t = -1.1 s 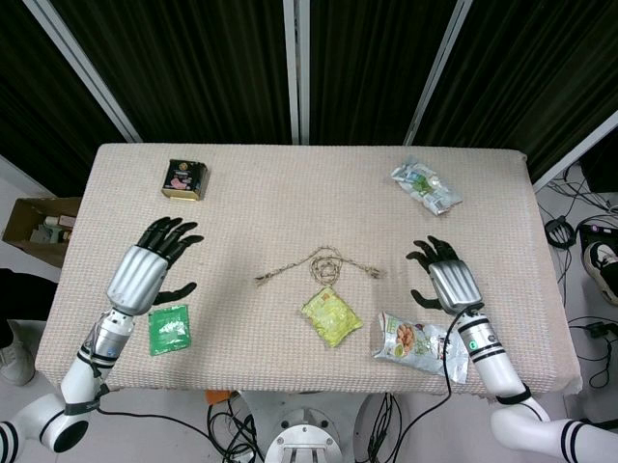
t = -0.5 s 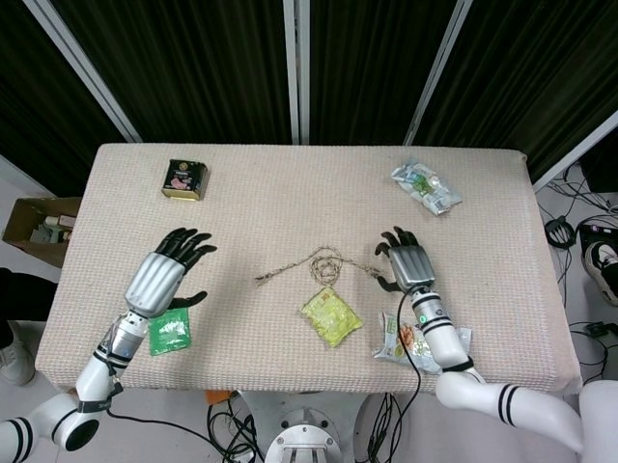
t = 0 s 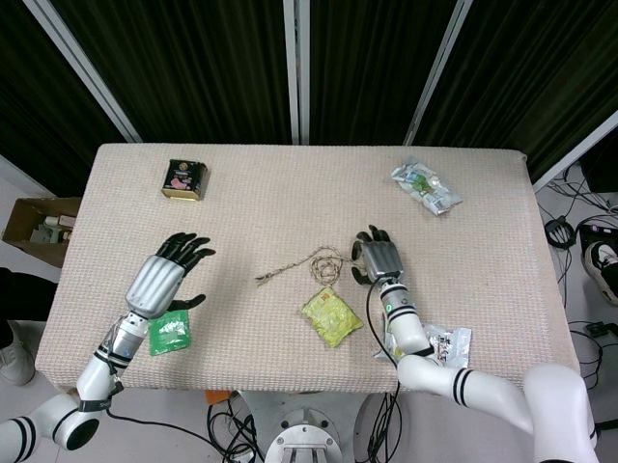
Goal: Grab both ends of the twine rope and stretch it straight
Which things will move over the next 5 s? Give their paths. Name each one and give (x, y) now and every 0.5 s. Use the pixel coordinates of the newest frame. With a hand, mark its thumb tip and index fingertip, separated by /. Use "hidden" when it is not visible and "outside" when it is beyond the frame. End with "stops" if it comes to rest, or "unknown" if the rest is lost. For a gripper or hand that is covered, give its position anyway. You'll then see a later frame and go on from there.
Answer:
twine rope: (322, 267) (322, 267) (323, 264) (329, 259) (332, 258) (332, 257) (332, 256) (328, 249) (316, 236) (316, 237) (315, 243)
left robot hand: (205, 296)/(215, 252) (204, 296)/(214, 252) (206, 291)/(214, 250) (249, 285)/(255, 254) (275, 278)/(278, 261) (277, 272)/(278, 264) (273, 266)/(273, 261) (242, 250)/(244, 246) (178, 235)/(179, 231) (162, 238)/(163, 234) (164, 243)/(165, 239)
right robot hand: (353, 268)/(353, 259) (353, 264)/(354, 259) (358, 255)/(360, 250) (381, 241)/(383, 236) (391, 238)/(393, 233) (391, 239)/(393, 234) (392, 238)/(394, 234) (411, 234)/(413, 229) (455, 230)/(458, 226) (469, 237)/(472, 233) (466, 242)/(469, 238)

